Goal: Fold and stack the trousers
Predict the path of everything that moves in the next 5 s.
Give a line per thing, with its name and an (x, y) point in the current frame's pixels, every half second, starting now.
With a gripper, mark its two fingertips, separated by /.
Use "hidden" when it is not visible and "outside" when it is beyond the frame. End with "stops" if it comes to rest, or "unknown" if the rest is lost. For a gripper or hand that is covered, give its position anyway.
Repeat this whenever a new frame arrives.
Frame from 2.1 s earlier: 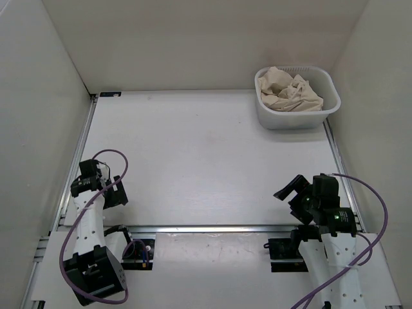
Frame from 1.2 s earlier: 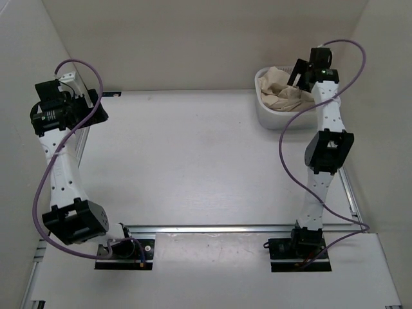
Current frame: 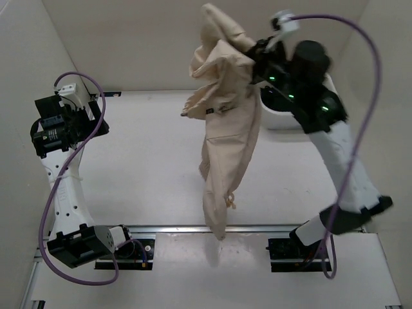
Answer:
beige trousers: (226, 115) (196, 177) (195, 174) (197, 172) (199, 172) (196, 177) (196, 177) (179, 157) (151, 126) (192, 150) (201, 156)
robot's left gripper: (85, 131)/(107, 125) (89, 141)/(111, 135) (136, 166)/(151, 165) (161, 171)/(161, 171) (135, 151)/(135, 151) (139, 145)/(154, 145) (111, 184)/(128, 178) (139, 182)/(139, 182) (91, 115)/(91, 115) (129, 163)/(145, 159) (99, 193)/(116, 184)
robot's right gripper: (232, 59)/(234, 58) (165, 153)/(180, 140) (215, 198)/(231, 186) (210, 203)/(215, 202) (248, 171)/(248, 171) (256, 160)/(277, 163) (260, 195)/(278, 206) (259, 186)/(259, 186) (250, 128)/(250, 128) (306, 152)/(306, 152) (308, 165)/(308, 165)

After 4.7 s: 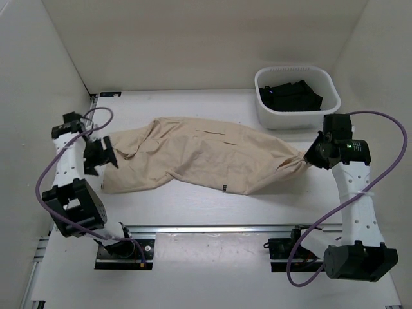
beige trousers: (200, 155) (202, 156) (198, 172) (202, 180) (204, 184) (204, 184) (203, 183) (197, 183) (192, 187) stops
robot's left gripper: (100, 174)/(118, 167) (110, 189)/(115, 187) (79, 203)/(80, 203) (71, 222)/(85, 211) (97, 165)/(115, 160) (122, 173)/(128, 173) (120, 164)/(120, 164) (75, 125)/(75, 125) (61, 193)/(61, 193) (52, 167)/(52, 167) (59, 203)/(59, 203)
robot's right gripper: (309, 160)/(309, 160) (315, 167)/(315, 167) (321, 194)/(321, 194) (334, 195)/(352, 214) (317, 167)/(333, 183) (305, 154)/(320, 168) (302, 173)/(305, 175) (318, 149)/(318, 149) (323, 192)/(323, 192) (334, 169)/(334, 169) (333, 189)/(333, 189)

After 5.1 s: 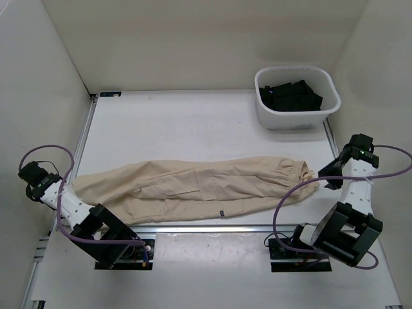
beige trousers: (191, 189) (191, 189) (192, 188) (198, 185) (203, 190) (205, 194) (205, 195) (205, 194) (205, 194) (205, 177) (205, 170)
robot's left gripper: (61, 204)/(61, 204) (62, 204)/(62, 204) (63, 205)/(63, 205) (49, 187)/(49, 187) (88, 222)/(88, 222) (73, 218)/(73, 218) (72, 229)/(82, 217) (73, 200)/(84, 190) (109, 213)/(119, 209) (106, 182)/(115, 179) (105, 181)/(115, 178)
robot's right gripper: (320, 179)/(325, 185) (287, 181)/(298, 197) (293, 191)/(294, 193) (316, 140)/(316, 140) (322, 197)/(322, 197) (335, 184)/(335, 184) (324, 182)/(333, 197) (286, 164)/(297, 168) (290, 210)/(290, 210) (294, 181)/(294, 181) (301, 162)/(317, 179)

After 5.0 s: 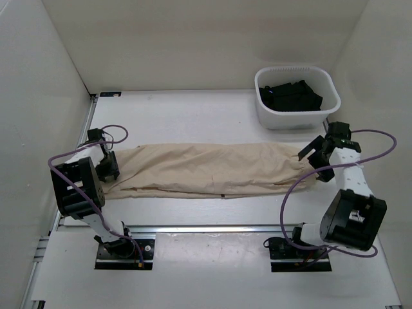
beige trousers: (205, 170) (204, 172) (204, 169) (180, 169) (174, 169) (175, 168) (175, 168) (179, 168) (227, 166) (215, 164) (209, 163)
robot's left gripper: (105, 181)/(115, 178) (107, 183)/(117, 180) (116, 182)/(126, 181) (118, 178)/(129, 178) (117, 178)/(128, 177) (111, 146)/(125, 146) (161, 176)/(171, 181) (164, 174)/(175, 179) (142, 151)/(158, 154) (159, 175)/(170, 178) (162, 180)/(165, 180)
robot's right gripper: (301, 161)/(317, 177) (305, 179)/(308, 183) (309, 148)/(310, 149) (187, 158)/(188, 158) (168, 172)/(183, 162) (232, 174)/(232, 174) (228, 162)/(247, 166) (228, 173)/(239, 179) (285, 161)/(285, 161) (202, 153)/(202, 153) (188, 149)/(188, 149)

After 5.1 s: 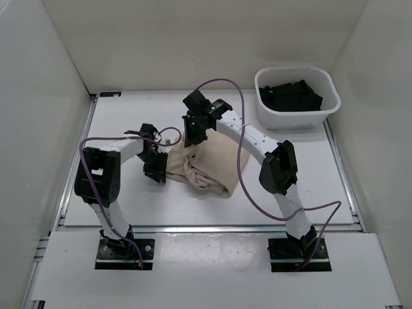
beige trousers: (208, 163) (203, 161) (203, 161) (196, 167) (196, 167) (194, 166) (189, 163) (189, 163) (193, 165) stops
robot's left gripper: (160, 181)/(165, 182) (121, 152)/(133, 149) (159, 159)/(172, 161) (157, 182)/(171, 184) (156, 130)/(171, 131) (169, 144)/(169, 144) (162, 137)/(162, 137) (162, 138)/(162, 138) (158, 135)/(159, 135) (144, 133)/(155, 129) (150, 183)/(161, 178)
robot's right gripper: (185, 147)/(186, 147) (179, 156)/(197, 154) (221, 176)/(239, 184) (223, 169)/(239, 176) (226, 178)/(240, 183) (232, 182)/(232, 182) (225, 182)/(237, 188) (220, 177)/(222, 179) (228, 184)/(228, 184) (228, 167)/(239, 171) (222, 137)/(235, 146)

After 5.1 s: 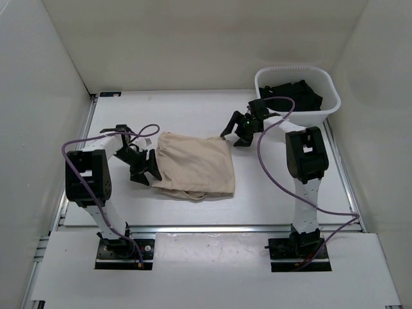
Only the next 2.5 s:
robot's left gripper: (150, 184)/(161, 179) (158, 190)/(158, 190) (152, 195)/(158, 193) (140, 181)/(153, 177) (90, 172)/(111, 166) (64, 162)/(88, 154)
robot's right gripper: (221, 136)/(234, 145) (220, 136)/(220, 136) (224, 134)/(227, 138) (208, 115)/(221, 125) (260, 129)/(282, 136) (322, 144)/(349, 154)

